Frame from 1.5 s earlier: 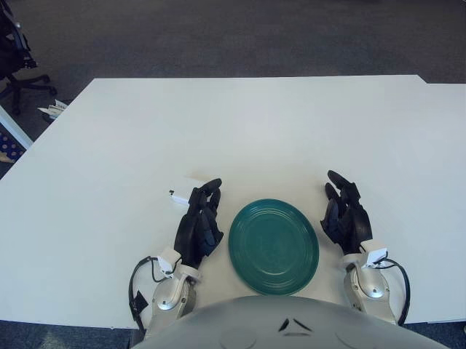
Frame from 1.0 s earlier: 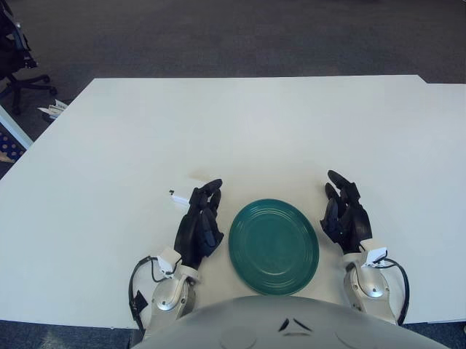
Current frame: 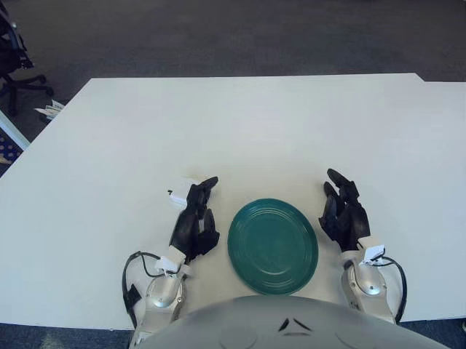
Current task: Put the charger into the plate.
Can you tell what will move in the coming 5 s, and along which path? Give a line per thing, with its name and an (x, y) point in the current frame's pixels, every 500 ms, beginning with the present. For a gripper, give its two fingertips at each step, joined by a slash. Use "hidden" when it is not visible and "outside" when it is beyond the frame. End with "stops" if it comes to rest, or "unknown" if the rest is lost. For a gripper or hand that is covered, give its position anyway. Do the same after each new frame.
left gripper: (209, 210)/(217, 178) (207, 210)/(219, 170) (205, 211)/(222, 162) (203, 207)/(223, 152) (199, 192)/(222, 140) (188, 189)/(218, 147) (178, 186)/(213, 153) (172, 192)/(209, 161) (168, 200)/(205, 169) (164, 209)/(201, 177) (165, 209)/(198, 178)
right gripper: (331, 196)/(328, 170) (330, 193)/(327, 167) (328, 190)/(326, 164) (327, 187)/(325, 162) (326, 185)/(325, 160) (326, 186)/(325, 160) (326, 186)/(325, 159) (328, 188)/(326, 161) (329, 191)/(327, 163) stops

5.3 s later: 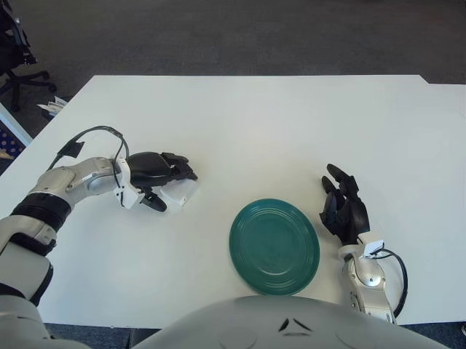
white charger: (180, 190) (183, 188) (185, 186) (192, 181) (200, 174) (203, 170) (202, 168) (203, 165) (207, 158) (211, 150) (220, 158)
left gripper: (165, 209)/(197, 179) (170, 204)/(201, 176) (175, 199)/(204, 172) (184, 193)/(209, 168) (192, 185)/(215, 164) (193, 178)/(218, 162) (191, 173)/(217, 160) (190, 170)/(217, 158) (194, 163)/(222, 149) (198, 155)/(226, 139) (207, 162)/(236, 146)
right gripper: (331, 193)/(328, 165) (332, 194)/(328, 166) (334, 195)/(329, 166) (335, 196)/(331, 167) (339, 198)/(334, 169) (344, 198)/(338, 169) stops

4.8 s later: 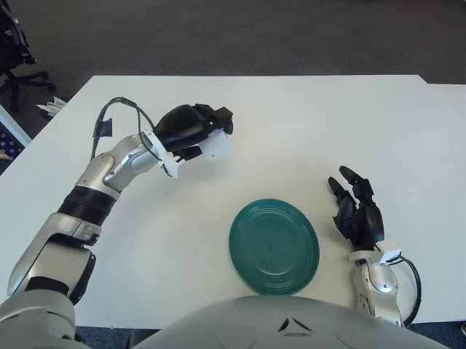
white charger: (214, 145) (228, 178) (242, 211) (253, 238) (255, 241) (261, 249) (269, 244) (276, 240) (281, 233) (275, 218) (268, 230)
green plate: (274, 247) (274, 247) (274, 247) (274, 247) (273, 247) (272, 246) (268, 246) (267, 246) (267, 246) (266, 244) (265, 237)
left gripper: (201, 151)/(229, 132) (217, 180)/(246, 166) (233, 209)/(263, 200) (246, 233)/(276, 227) (248, 236)/(278, 231) (256, 243)/(286, 241) (261, 239)/(291, 233) (264, 237)/(295, 226) (264, 235)/(297, 219) (263, 232)/(295, 203) (261, 240)/(296, 195)
right gripper: (347, 197)/(340, 167) (346, 197)/(341, 167) (345, 197)/(342, 167) (344, 196)/(342, 167) (340, 195)/(339, 167) (337, 195)/(337, 166) (335, 194)/(335, 166) (333, 194)/(333, 165) (331, 193)/(332, 164) (331, 191)/(331, 163) (333, 190)/(331, 161)

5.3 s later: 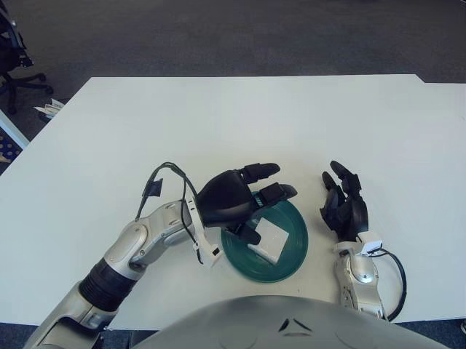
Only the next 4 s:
left gripper: (259, 241)/(296, 193) (259, 244)/(298, 196) (258, 240)/(294, 190) (256, 175)/(254, 139) (221, 178)/(229, 149) (197, 181)/(212, 159) (192, 187)/(210, 167) (191, 195)/(209, 173) (190, 201)/(209, 177)

